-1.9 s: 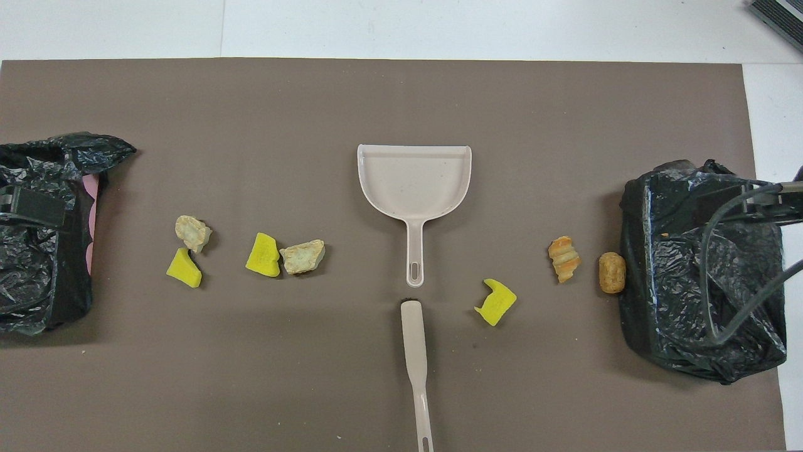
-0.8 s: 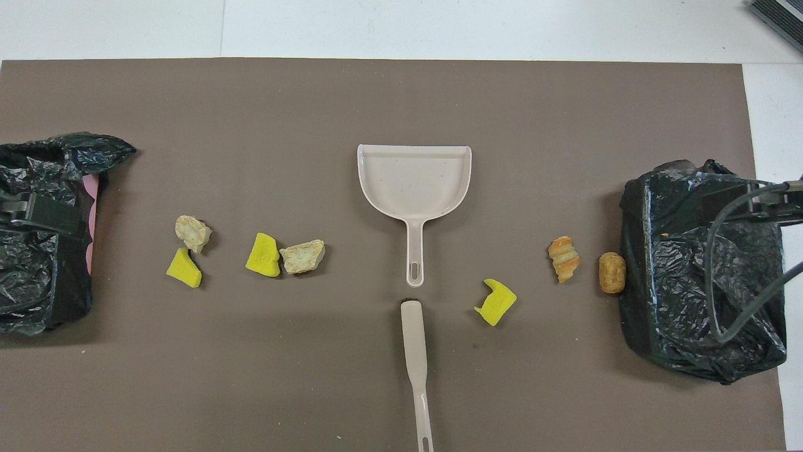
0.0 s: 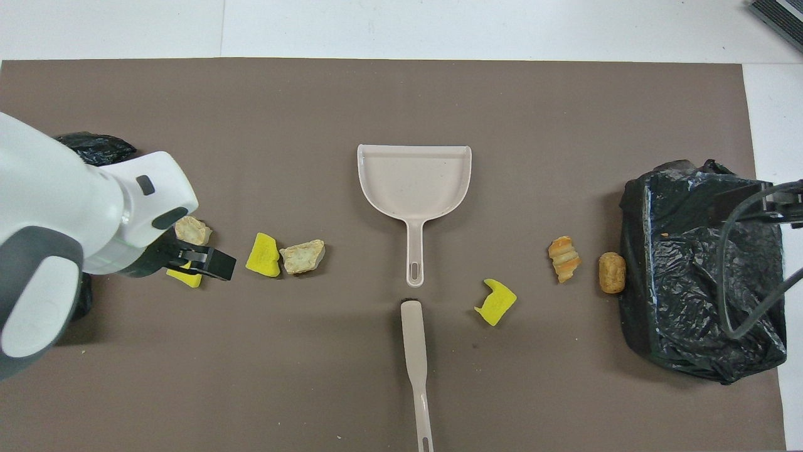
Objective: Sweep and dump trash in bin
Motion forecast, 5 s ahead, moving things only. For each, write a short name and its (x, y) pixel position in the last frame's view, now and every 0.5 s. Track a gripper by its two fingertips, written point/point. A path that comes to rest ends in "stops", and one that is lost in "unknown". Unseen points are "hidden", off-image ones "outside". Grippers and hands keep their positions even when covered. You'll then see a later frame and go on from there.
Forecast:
beige dustpan: (414, 192) (414, 192) (414, 192) (414, 192) (414, 192) (414, 192) (414, 192) (415, 190) (417, 182) (419, 175) (419, 173)
beige hand brush: (417, 373) (417, 373) (417, 373) (417, 373) (417, 373) (411, 372) (380, 363) (323, 343) (255, 320) (188, 296) (136, 280)
yellow sponge piece: (263, 256) hidden (263, 256) (263, 256) (263, 256) (263, 256) (263, 256) (261, 255) (253, 253) (245, 251) (240, 250)
pale bread chunk: (302, 256) (302, 256) (302, 256) (302, 256) (302, 256) (302, 256) (302, 256) (299, 254) (291, 249) (282, 244) (276, 240)
robot's left gripper: (219, 270)/(158, 258) (314, 306)/(259, 288) (393, 355)/(341, 340) (433, 390)/(385, 377) (443, 402)/(397, 394) (426, 397)/(409, 395) (387, 380)/(374, 381) (345, 360)/(331, 362) (284, 335)/(270, 337) (201, 312)/(186, 313) (146, 304)/(131, 307)
robot's right gripper: (795, 217)/(716, 216) (794, 218)/(716, 217) (793, 221)/(714, 220) (769, 225)/(693, 225) (599, 192)/(536, 197) (470, 206)/(417, 210) (439, 234)/(392, 240) (441, 247)/(396, 253) (425, 248)/(409, 251) (435, 238)/(419, 242) (478, 214)/(466, 226)

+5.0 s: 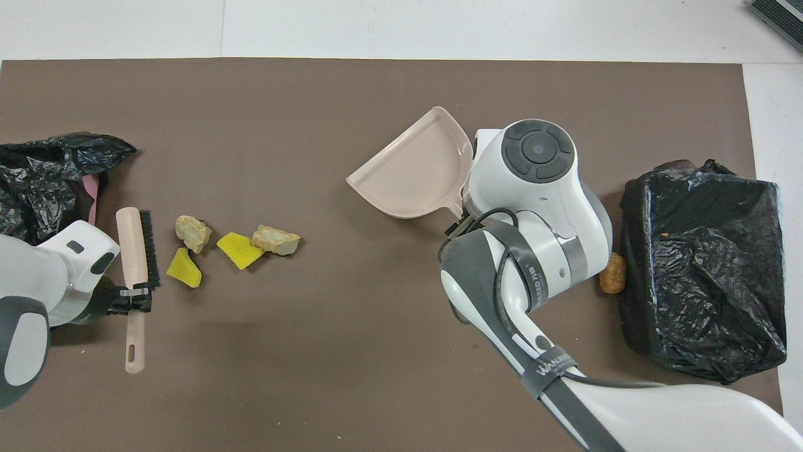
beige dustpan: (419, 172) (428, 207) (427, 221) stops
beige hand brush: (136, 280) (160, 285) (202, 269) (248, 271) (298, 270) (354, 262) (414, 253) (413, 260) (390, 285) (379, 300) (395, 268)
pale pastry piece with striped crust: (192, 232) (195, 231) (226, 220) (269, 221) (314, 218) (361, 206) (412, 189) stops
small yellow-green sponge piece: (184, 269) (188, 264) (222, 252) (266, 253) (313, 250) (341, 244) (428, 231) (423, 231) (403, 253) (392, 263) (411, 246)
yellow sponge piece: (240, 250) (241, 250) (251, 250) (289, 254) (327, 254) (368, 249) (423, 240) (422, 238) (412, 252) (407, 260) (415, 252)
pale bread chunk: (276, 240) (277, 240) (286, 242) (322, 248) (355, 252) (385, 250) (439, 247) stops
robot's left gripper: (145, 304)/(131, 307) (169, 303)/(156, 306) (213, 287)/(200, 289) (252, 289)/(239, 291) (307, 288)/(295, 291) (365, 279)/(353, 283) (432, 265)/(421, 270) (444, 260)/(433, 267) (407, 300)/(396, 305) (395, 323)/(383, 329) (411, 284)/(398, 288)
robot's right gripper: (478, 215)/(466, 226) (493, 198)/(493, 214) (494, 197)/(497, 213) stops

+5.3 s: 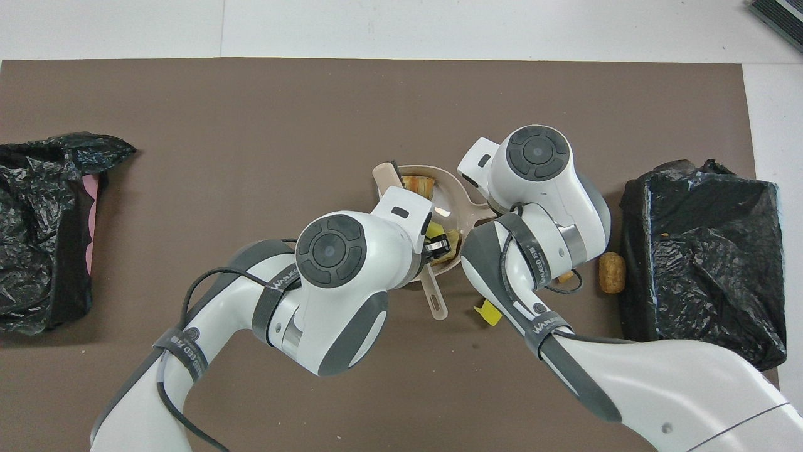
beige dustpan: (428, 221) (428, 221) (433, 219) (443, 212) (455, 204) (470, 197) (587, 220) (712, 264) (772, 281) (776, 273) (766, 265)
beige hand brush: (410, 235) (396, 223) (367, 265) (349, 335) (343, 385) (343, 389) (349, 394) stops
pale pastry piece with striped crust: (415, 188) (416, 188) (420, 187) (429, 180) (442, 171) (456, 162) (564, 180) (682, 223) (737, 240) (717, 240) (669, 256)
small yellow-green sponge piece: (430, 230) (415, 225) (421, 223) (429, 217) (439, 209) (451, 202) (562, 222) (684, 263) (744, 277) (735, 269) (697, 266)
yellow sponge piece: (423, 245) (403, 254) (407, 251) (414, 244) (423, 237) (435, 231) (544, 254) (668, 294) (718, 307) (697, 297) (670, 299)
pale bread chunk: (439, 247) (438, 249) (442, 247) (451, 241) (461, 234) (475, 229) (591, 256) (715, 302) (766, 316) (741, 310) (698, 319)
robot's left gripper: (428, 255)/(415, 260) (417, 235)/(404, 240) (385, 278)/(371, 282) (360, 366)/(346, 367) (350, 411)/(336, 412) (354, 410)/(336, 412) (360, 376)/(312, 387) (340, 301)/(292, 318) (262, 231)/(211, 242) (194, 205)/(136, 201) (132, 195)/(67, 191)
robot's right gripper: (498, 201)/(501, 216) (498, 201)/(501, 216) (502, 201)/(505, 216) (517, 192)/(519, 208) (519, 189)/(520, 205) (543, 181)/(545, 198) (671, 196)/(672, 217) outside outside outside outside

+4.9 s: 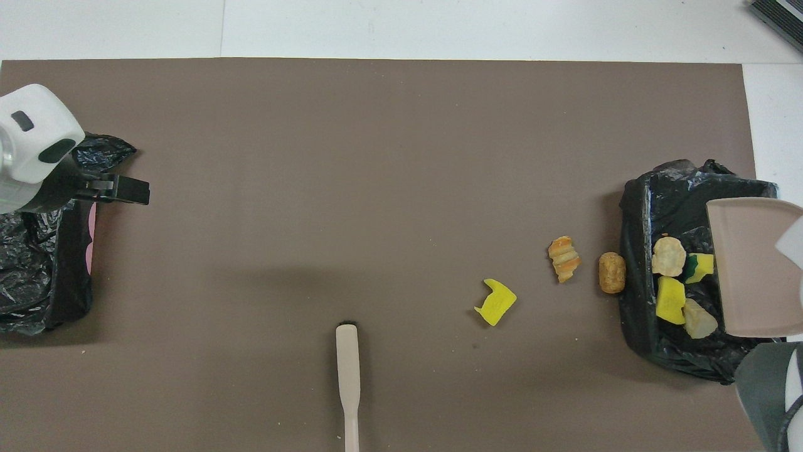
beige dustpan: (769, 266) (749, 262) (706, 253) (615, 224) (528, 204) (456, 195) (429, 204) (418, 208) (372, 227) (364, 227) (356, 226)
robot's left gripper: (141, 195)/(77, 191) (116, 201)/(48, 197) (85, 205)/(14, 204) (77, 216)/(4, 214) (78, 232)/(6, 231) (85, 233)/(13, 230) (85, 234)/(13, 230) (89, 235)/(16, 230) (105, 236)/(34, 229) (130, 223)/(61, 214) (160, 200)/(97, 191)
robot's right gripper: outside outside outside (728, 242)/(721, 264) (580, 243)/(566, 258) (495, 255)/(476, 260) (457, 256)/(440, 258) (443, 259)/(426, 260) (394, 280)/(377, 282) (363, 288)/(346, 288) (357, 283)/(337, 283)

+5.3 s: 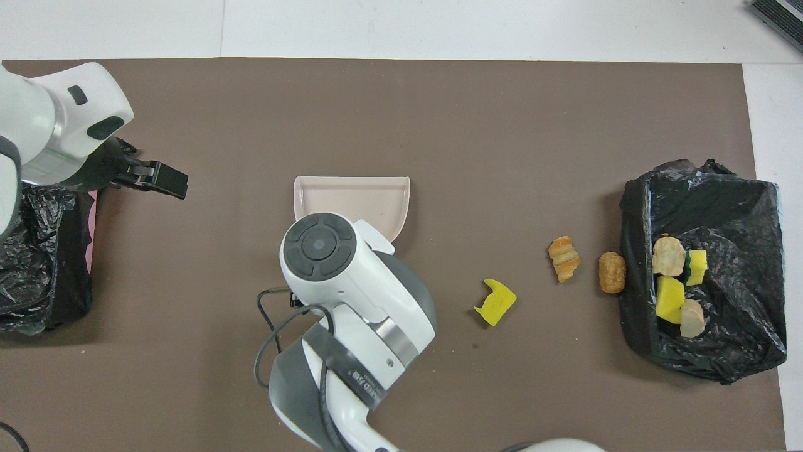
beige dustpan: (351, 226) (351, 226) (351, 226) (351, 226) (347, 218) (327, 183) (305, 163) (293, 193) (311, 251) (351, 293) (377, 294)
beige hand brush: (349, 394) (349, 394) (349, 394) (348, 395) (352, 400) (394, 407) (443, 405) (483, 395) (522, 364) (573, 317) (607, 288)
robot's left gripper: (181, 189)/(121, 180) (242, 189)/(189, 181) (337, 238)/(288, 233) (367, 287)/(320, 282) (353, 291)/(333, 290) (331, 263)/(315, 261) (268, 228)/(253, 222) (221, 237)/(213, 223) (210, 262)/(210, 245) (271, 312)/(270, 295) (304, 322)/(300, 306)
robot's right gripper: (354, 305)/(329, 307) (360, 425)/(336, 429) (365, 445)/(342, 449) outside outside outside outside outside (534, 443)/(518, 442) (587, 380)/(572, 381) (626, 344)/(610, 345)

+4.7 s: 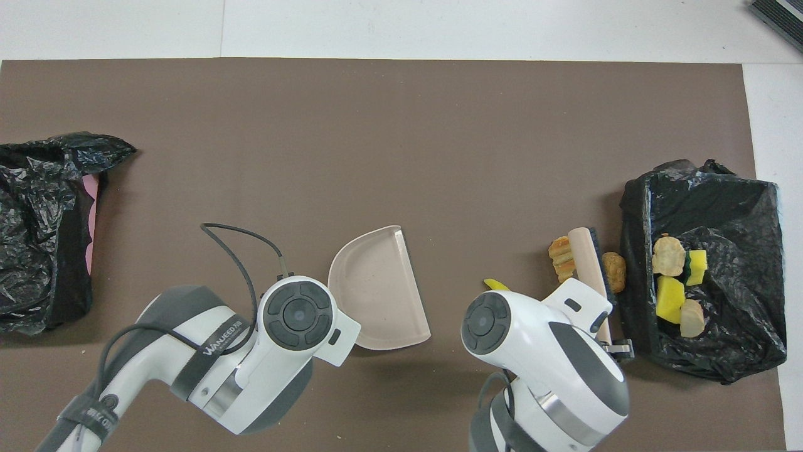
beige dustpan: (369, 294) (382, 294) stops
beige hand brush: (596, 298) (613, 284) (622, 287) (584, 302) (545, 297) (587, 282) (584, 298) (549, 296) (507, 288) (471, 289) (457, 290)
notched yellow sponge piece: (497, 303) (497, 303) (497, 303) (497, 303) hidden (497, 303) (497, 303) (490, 303) (466, 313) (444, 325) (439, 326)
golden croissant piece: (565, 259) (565, 259) (564, 259) (556, 259) (518, 265) (518, 265) (518, 265) (505, 261) (472, 259) (454, 261) (454, 261)
brown oval nugget: (611, 272) hidden (611, 272) (602, 272) (568, 276) hidden hidden (527, 286) (485, 292) (454, 299) (444, 303)
robot's left gripper: (294, 320)/(290, 304) (309, 324)/(305, 308) (313, 326)/(309, 310) stops
robot's right gripper: (614, 359)/(598, 360) (630, 339)/(614, 340) (637, 339)/(621, 340) (600, 357)/(585, 357) (560, 361)/(544, 363) (617, 333)/(600, 335) (616, 346)/(600, 348) (568, 350)/(553, 352) (530, 334)/(516, 335) (476, 352)/(463, 355) (513, 322)/(499, 325)

